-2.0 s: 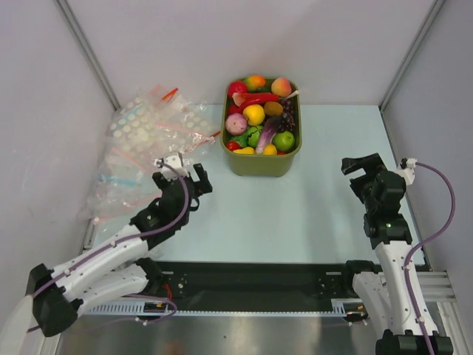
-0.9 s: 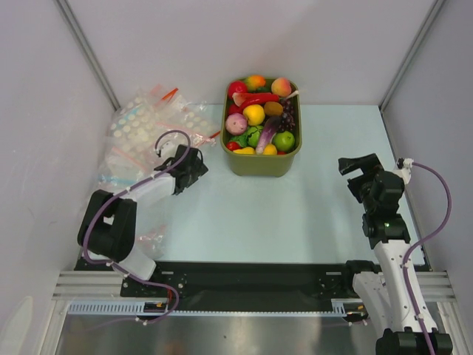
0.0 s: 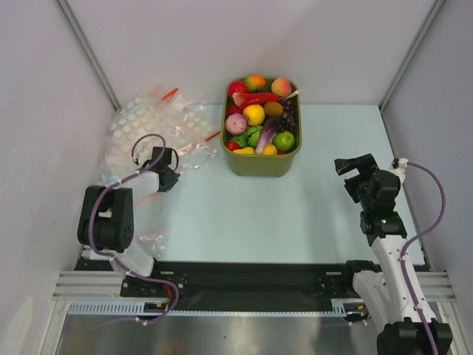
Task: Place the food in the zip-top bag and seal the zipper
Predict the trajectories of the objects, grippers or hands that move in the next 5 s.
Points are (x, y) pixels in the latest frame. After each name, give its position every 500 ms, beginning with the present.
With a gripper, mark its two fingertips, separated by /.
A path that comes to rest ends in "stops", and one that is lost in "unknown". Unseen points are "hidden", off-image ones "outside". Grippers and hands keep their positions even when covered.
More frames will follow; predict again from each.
clear zip-top bag with pink zipper: (176, 153) (175, 163) (174, 172) (174, 175) (176, 175) (173, 175) (191, 169) (216, 172) (228, 178) (236, 180) (238, 180)
robot's left gripper: (172, 182)/(172, 182) (164, 173)/(164, 173) (149, 182)/(166, 163) (179, 174)/(200, 164) (188, 169)/(209, 163) (195, 173)/(195, 173) (214, 164)/(214, 164) (238, 187)/(238, 187) (250, 193)/(250, 193) (254, 197)/(254, 197) (255, 198)/(255, 198)
robot's right gripper: (337, 160)/(348, 179) (330, 158)/(343, 173) (329, 157)/(341, 171) (328, 157)/(340, 171) (326, 158)/(339, 171) (326, 158)/(338, 171) (299, 166)/(311, 168) (263, 186)/(270, 181) (261, 184)/(274, 176) (262, 181)/(273, 176) (260, 182)/(269, 178)

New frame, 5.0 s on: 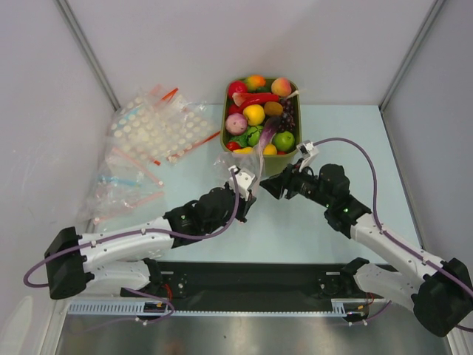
clear zip-top bag with pink zipper: (238, 180) (245, 184) (250, 185) (253, 188) (254, 189) (254, 189) (254, 189) (254, 190) (254, 194) (250, 194) (244, 193)
robot's left gripper: (255, 198)/(255, 198) (262, 202)/(262, 202) (267, 206)/(267, 206) (269, 207)/(269, 207) (270, 209)/(270, 209) (270, 209)/(270, 209) (270, 209)/(270, 209) (270, 208)/(270, 208) (268, 206)/(268, 206) (263, 203)/(263, 203) (259, 201)/(259, 201)
robot's right gripper: (260, 182)/(269, 178) (277, 170)/(287, 167) (284, 166)/(294, 165) (282, 170)/(291, 169) (281, 170)/(292, 169) (283, 170)/(292, 170) (284, 170)/(295, 170) (287, 170)/(296, 170) (288, 171)/(293, 171) (281, 175)/(284, 175) (269, 182)/(275, 181)

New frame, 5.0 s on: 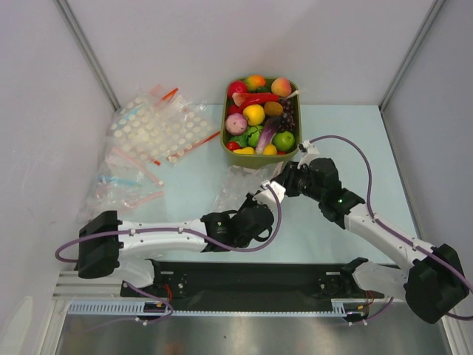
clear zip-top bag with pink zipper: (244, 193) (239, 192) (234, 194) (231, 197) (231, 196) (233, 194) (230, 187) (224, 187) (217, 187) (208, 188) (209, 189)
robot's left gripper: (259, 200)/(259, 200) (258, 199)/(268, 207) (248, 189)/(262, 197) (253, 194)/(258, 197) (252, 196)/(254, 197) (254, 199)/(254, 199) (248, 194)/(248, 194) (246, 192)/(246, 192) (231, 193)/(231, 193) (227, 191)/(227, 191) (234, 195)/(234, 195)
robot's right gripper: (268, 182)/(274, 182) (267, 183)/(267, 183) (259, 186)/(259, 186) (254, 188)/(254, 188) (258, 184)/(258, 184) (261, 183)/(261, 183) (255, 185)/(263, 182) (246, 192)/(262, 188) (246, 194)/(260, 189) (229, 206)/(238, 201) (237, 195)/(245, 190)

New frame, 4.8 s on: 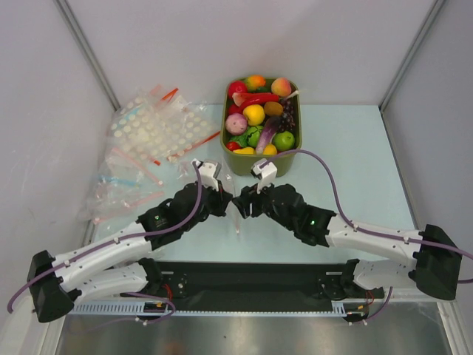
clear zip-top bag with pink zipper: (208, 190) (212, 188) (216, 187) (220, 181) (217, 182) (216, 183) (210, 182) (196, 176) (198, 179) stops
purple eggplant: (268, 133) (268, 133) (268, 133) (268, 133) (268, 133) (268, 133) (268, 133) (268, 133) (268, 133) (272, 130) (273, 143)
robot's left gripper: (232, 195)/(232, 195) (234, 193)/(234, 193) (235, 193)/(235, 193) (230, 193)/(230, 193) (217, 188)/(217, 188) (225, 194)/(225, 194) (204, 187)/(204, 187) (196, 179)/(196, 179) (204, 181)/(204, 181) (207, 183)/(207, 183) (210, 184)/(210, 184)
robot's right gripper: (233, 199)/(245, 191) (240, 193)/(245, 191) (248, 188)/(248, 188) (262, 183)/(263, 183) (255, 190)/(256, 190) (249, 191)/(259, 190) (256, 181)/(270, 178) (270, 147)/(287, 149) (261, 133)/(278, 140) (265, 130)/(274, 134) (267, 140)/(275, 141)

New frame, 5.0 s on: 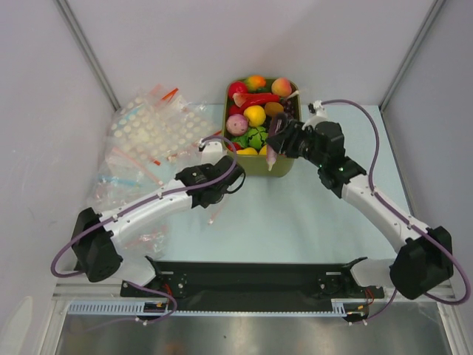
clear zip-top bag with pink zipper: (200, 180) (200, 181) (203, 182) (208, 183) (214, 185) (211, 185) (205, 184) (202, 184) (200, 185) stops
purple eggplant: (275, 140) (252, 185) (240, 197) (235, 203) (239, 202) (236, 202) (227, 201) (222, 201) (218, 202) stops
robot's left gripper: (210, 184)/(210, 184) (208, 183)/(208, 183) (212, 185)/(212, 185) (222, 188)/(222, 188) (238, 193)/(238, 193) (231, 191)/(231, 191) (222, 187)/(222, 187) (215, 187)/(215, 187) (213, 191)/(213, 191) (207, 187)/(207, 187) (207, 186)/(207, 186)
robot's right gripper: (267, 140)/(275, 141) (241, 197)/(247, 192) (229, 211)/(234, 206) (230, 207)/(236, 204) (234, 204)/(241, 202) (233, 205)/(243, 202) (228, 210)/(238, 205) (230, 210)/(238, 206) (232, 207)/(232, 207) (216, 234)/(216, 234) (215, 235)/(215, 235)

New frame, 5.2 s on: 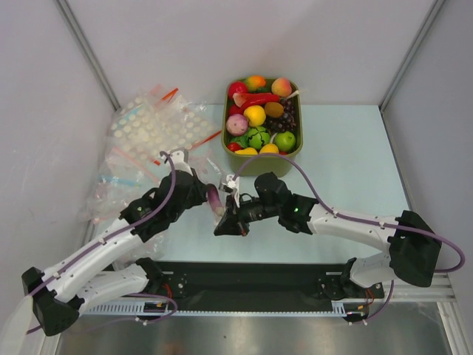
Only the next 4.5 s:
clear zip-top bag with pink zipper: (196, 186) (207, 183) (199, 183) (185, 184) (185, 185) (185, 185) (185, 185) (187, 186) (193, 186) (203, 187)
purple eggplant: (215, 203) (225, 199) (213, 196) (196, 192) (195, 193) (195, 193) (195, 193) (197, 193) (204, 195) (215, 198)
small green striped watermelon: (257, 137) (257, 137) (257, 137) (257, 137) (257, 137) (257, 137) hidden (252, 154) (233, 189) (230, 188)
robot's left gripper: (206, 186)/(206, 186) (222, 192)/(222, 192) (209, 189)/(209, 189) (188, 186)/(188, 186) (190, 188)/(190, 188) (191, 188)/(191, 188) (192, 188)/(192, 188) (196, 187)/(196, 187) (206, 187)/(206, 187) (214, 188)/(214, 188)
robot's right gripper: (214, 233)/(214, 233) (225, 211)/(225, 211) (231, 205)/(232, 205) (255, 176)/(258, 175) (247, 148)/(271, 146) (249, 137)/(273, 138) (256, 137)/(275, 138) (247, 155)/(265, 151) (228, 202)/(237, 187) (227, 196)/(239, 183)

